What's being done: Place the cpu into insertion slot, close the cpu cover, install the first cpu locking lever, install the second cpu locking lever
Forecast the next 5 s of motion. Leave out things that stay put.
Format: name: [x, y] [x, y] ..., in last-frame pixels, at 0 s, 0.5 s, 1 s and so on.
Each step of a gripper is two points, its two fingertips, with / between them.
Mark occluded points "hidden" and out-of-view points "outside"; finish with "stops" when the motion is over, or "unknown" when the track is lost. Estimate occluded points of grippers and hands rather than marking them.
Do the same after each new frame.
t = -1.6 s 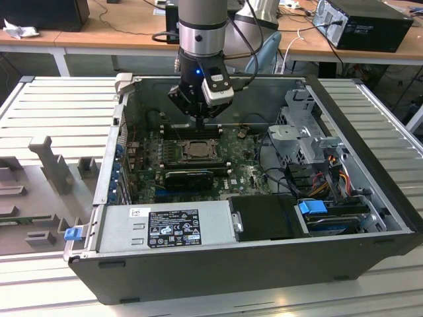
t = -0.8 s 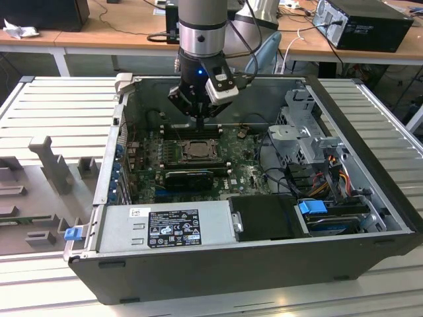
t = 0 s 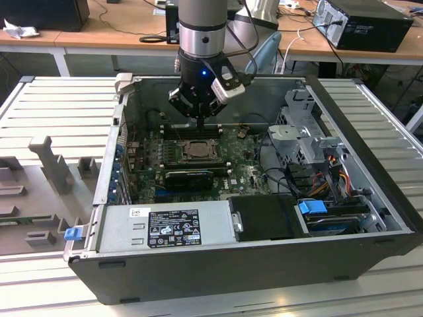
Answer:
gripper: [200, 131]/[200, 131] [200, 131]/[200, 131] [201, 130]/[201, 131] [201, 130]/[201, 130] [198, 130]/[198, 130] [192, 128]/[192, 128] [190, 128]/[190, 128] [175, 129]/[175, 129] [165, 129]/[165, 129] [165, 125]/[165, 125] [172, 125]/[172, 125]

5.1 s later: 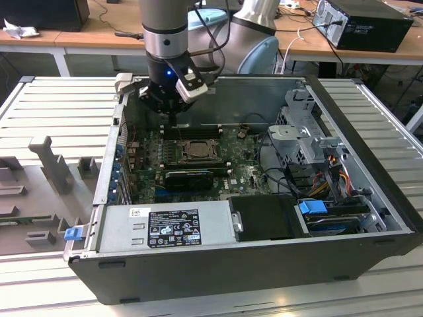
metal cpu locking lever: [178, 129] [180, 129] [186, 131] [195, 134] [195, 134] [195, 134] [195, 134] [195, 134] [195, 135] stops
gripper: [173, 125]/[173, 125] [175, 125]/[175, 125] [178, 126]/[178, 126] [183, 126]/[183, 126] [188, 126]/[188, 126] [194, 126]/[194, 126] [196, 125]/[196, 125] [198, 128]/[198, 128] [200, 131]/[200, 131] [203, 132]/[202, 132] [203, 134]/[203, 134]

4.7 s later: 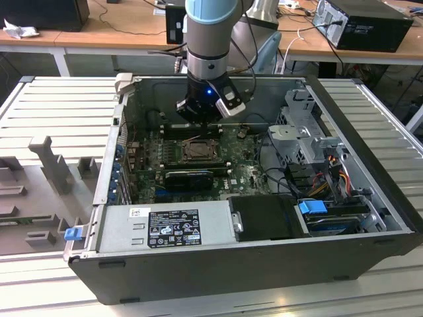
gripper: [203, 133]/[203, 133] [203, 135]/[203, 135] [204, 137]/[204, 137] [204, 139]/[204, 139] stops

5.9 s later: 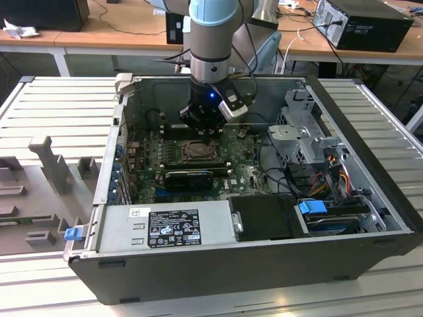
gripper: [206, 142]/[205, 142] [206, 142]/[205, 142] [206, 143]/[206, 143] [206, 143]/[205, 143] [205, 144]/[205, 144] [205, 142]/[205, 142] [205, 139]/[205, 139] [206, 133]/[205, 133] stops

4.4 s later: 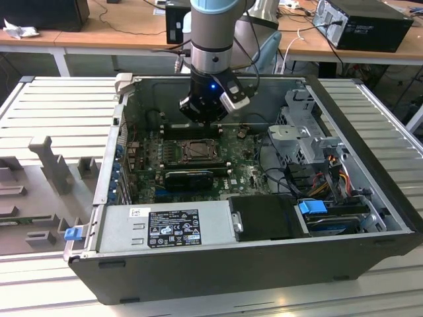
gripper: [206, 134]/[206, 134] [206, 134]/[206, 134] [206, 137]/[206, 137] [207, 135]/[206, 135] [207, 137]/[207, 137] [208, 140]/[207, 140] [208, 135]/[208, 135] [208, 130]/[208, 130] [210, 138]/[209, 138] stops

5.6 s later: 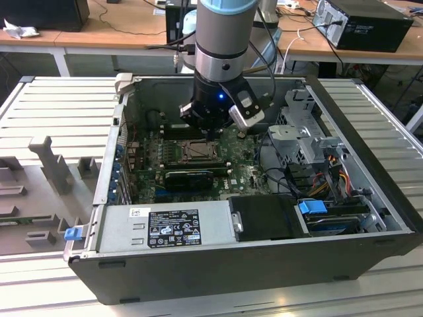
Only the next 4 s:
gripper: [209, 139]/[209, 139] [210, 142]/[209, 142] [209, 146]/[209, 146] [209, 147]/[208, 147] [202, 151]/[202, 151] [195, 153]/[195, 153] [193, 157]/[193, 157] [188, 159]/[188, 159] [187, 160]/[186, 160]

